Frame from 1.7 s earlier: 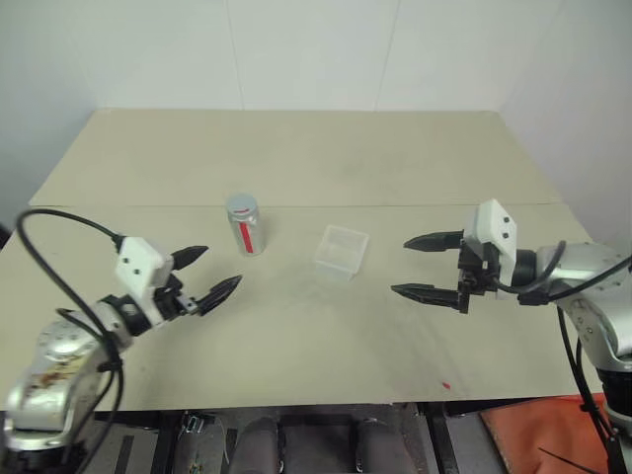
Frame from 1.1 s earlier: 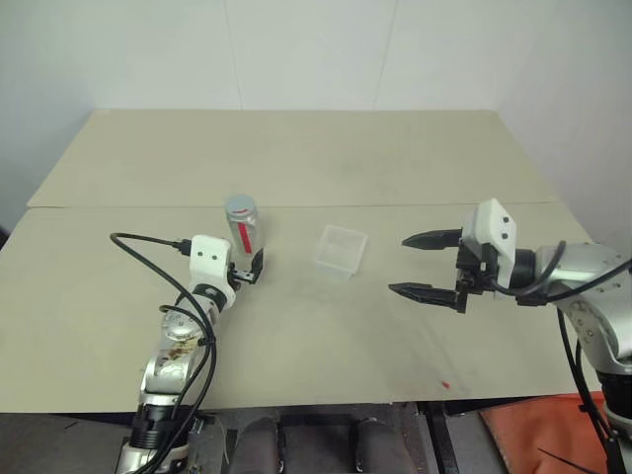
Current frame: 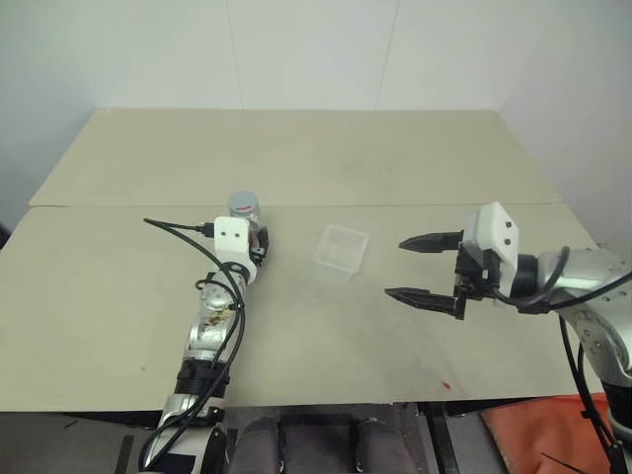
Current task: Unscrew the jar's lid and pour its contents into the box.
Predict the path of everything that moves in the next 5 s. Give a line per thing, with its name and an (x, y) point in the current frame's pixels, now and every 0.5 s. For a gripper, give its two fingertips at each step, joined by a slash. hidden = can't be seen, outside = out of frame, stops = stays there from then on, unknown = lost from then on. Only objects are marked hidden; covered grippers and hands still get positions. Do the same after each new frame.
silver jar with red stripe: (247, 226) (261, 229) (279, 235) (291, 243) (295, 262) (295, 270) (277, 251) (283, 231) (288, 224) stops
gray lid with red mark: (243, 202) (257, 203) (275, 205) (288, 212) (295, 234) (295, 244) (274, 222) (280, 203) stops
left gripper: (232, 225)/(266, 227) (251, 225)/(278, 237) (277, 226)/(294, 251) (293, 231)/(304, 265) (298, 251)/(306, 290) (299, 259)/(306, 302) (280, 241)/(294, 276) (281, 223)/(301, 251) (284, 217)/(306, 243) stops
right gripper: (398, 246)/(384, 290) (357, 223)/(340, 268) (307, 195)/(285, 240) (274, 186)/(256, 225) (269, 213)/(270, 256) (263, 231)/(275, 281) (292, 185)/(279, 232) (294, 166)/(263, 204) (284, 169)/(255, 198) (282, 171)/(252, 203) (284, 173)/(251, 209)

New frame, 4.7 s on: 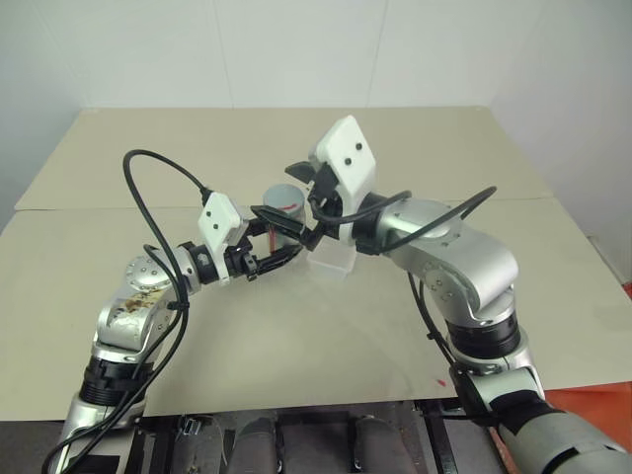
silver jar with red stripe: (286, 226) (286, 226) (292, 246) (301, 273) (293, 269) (272, 243) (268, 213) (274, 208) stops
gray lid with red mark: (283, 200) (283, 200) (291, 220) (301, 247) (291, 244) (268, 215) (264, 188) (271, 183) stops
left gripper: (282, 219)/(302, 246) (282, 219)/(302, 246) (292, 237)/(306, 271) (304, 261)/(312, 303) (295, 257)/(305, 300) (274, 235)/(289, 269) (263, 207)/(289, 227) stops
right gripper: (284, 170)/(250, 207) (283, 175)/(252, 210) (277, 198)/(267, 237) (274, 225)/(284, 274) (280, 224)/(289, 275) (289, 197)/(281, 249) (300, 158)/(265, 192) (286, 152)/(247, 186) (286, 158)/(247, 190) (287, 161)/(248, 194) (294, 163)/(257, 198)

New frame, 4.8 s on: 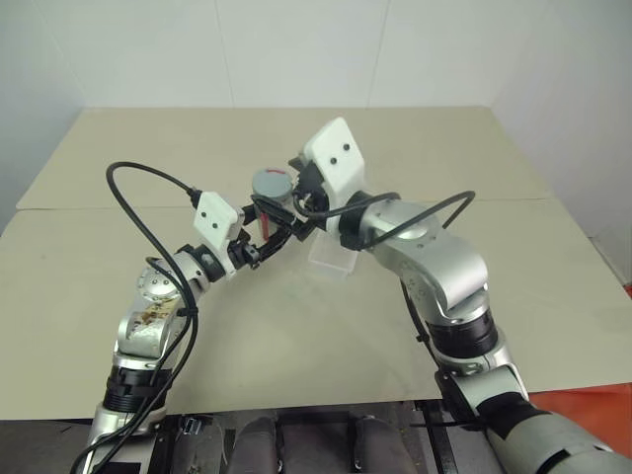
silver jar with red stripe: (275, 208) (268, 207) (268, 211) (269, 212) (271, 212) (269, 213) (266, 213) (266, 213) (267, 219) (261, 215) (274, 215)
gray lid with red mark: (273, 184) (265, 182) (265, 186) (267, 187) (269, 188) (268, 188) (265, 187) (264, 188) (266, 193) (258, 190) (273, 191)
right gripper: (288, 162)/(251, 196) (302, 165)/(266, 201) (282, 166)/(246, 206) (281, 160)/(243, 197) (281, 157)/(243, 191) (293, 164)/(256, 201) (308, 167)/(272, 201) (308, 167)/(273, 201) (318, 166)/(282, 197) (331, 167)/(296, 203) (293, 161)/(257, 199)

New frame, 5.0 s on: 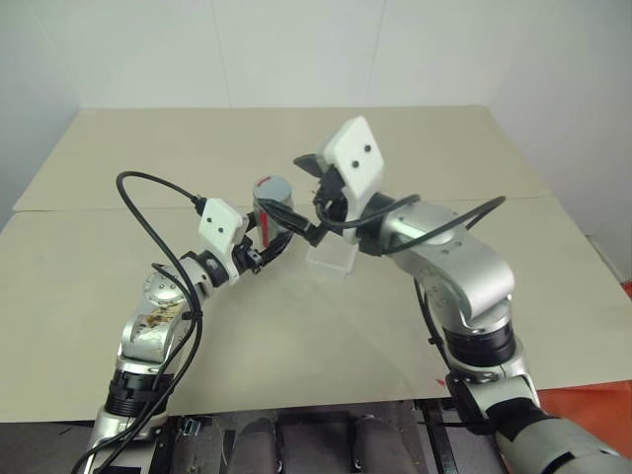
silver jar with red stripe: (274, 215) (275, 215) (275, 216) (275, 217) (270, 215) (265, 213) (264, 216) (277, 227) (287, 246) stops
gray lid with red mark: (273, 191) (274, 191) (275, 191) (276, 191) (269, 190) (263, 188) (262, 189) (275, 200) (285, 218) stops
left gripper: (266, 210)/(293, 230) (266, 210)/(294, 230) (267, 210)/(294, 231) (267, 211)/(294, 232) (262, 210)/(289, 230) (259, 209)/(286, 229) (259, 211)/(285, 231) (275, 221)/(296, 246) (288, 237)/(301, 269) stops
right gripper: (293, 161)/(257, 199) (287, 160)/(249, 195) (292, 162)/(253, 196) (296, 164)/(259, 200) (299, 168)/(262, 204) (307, 166)/(272, 202) (319, 180)/(289, 220) (304, 180)/(280, 219) (281, 180)/(260, 223) (277, 188)/(257, 232) (273, 197)/(259, 233)

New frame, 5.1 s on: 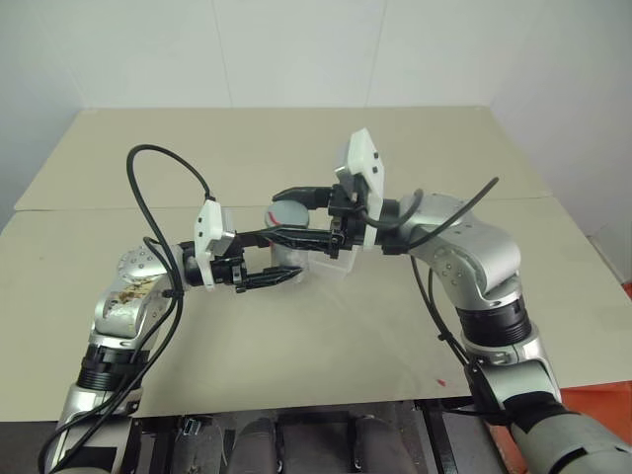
silver jar with red stripe: (289, 247) (290, 257) (300, 271) (301, 290) (280, 253) (274, 231) (267, 209) (281, 189) (322, 186) (334, 192) (329, 198)
gray lid with red mark: (287, 218) (289, 229) (302, 242) (308, 238) (344, 195) (372, 216) (401, 238) (417, 250) hidden hidden hidden
left gripper: (289, 237)/(303, 270) (290, 245)/(303, 278) (303, 259)/(311, 296) (305, 281)/(309, 319) (282, 248)/(293, 279) (274, 228)/(290, 256) (265, 208)/(286, 232) (280, 186)/(298, 200) (326, 178)/(334, 168) (341, 188)/(350, 178) (333, 193)/(343, 189)
right gripper: (272, 199)/(260, 233) (274, 208)/(263, 243) (282, 220)/(278, 259) (279, 215)/(286, 264) (333, 174)/(317, 205) (366, 185)/(343, 212) (399, 197)/(369, 218) (404, 202)/(376, 228) (393, 213)/(374, 246) (391, 208)/(370, 241) (388, 205)/(367, 238)

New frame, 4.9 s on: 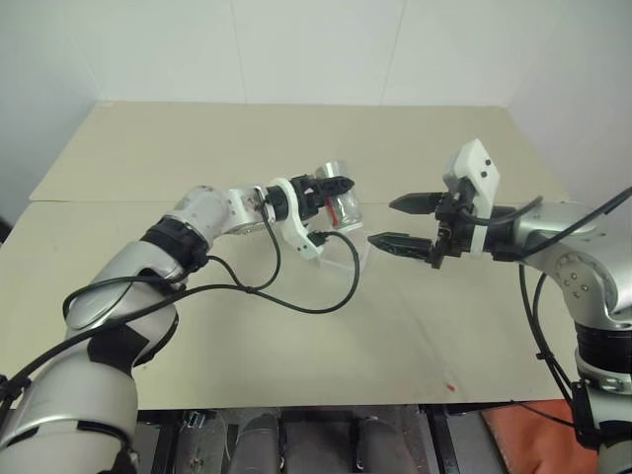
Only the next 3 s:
silver jar with red stripe: (339, 197) (291, 201) (270, 226) (268, 229) stops
left gripper: (347, 194)/(354, 183) (278, 190)/(298, 214) (256, 229)/(286, 236) (238, 242)/(269, 261) (215, 245)/(245, 279) (180, 220)/(203, 271) (183, 220)/(207, 270)
right gripper: (389, 204)/(367, 238) (383, 206)/(363, 240) (381, 210)/(362, 244) (380, 216)/(362, 250) (381, 223)/(364, 257) (390, 228)/(375, 267) (392, 229)/(377, 268)

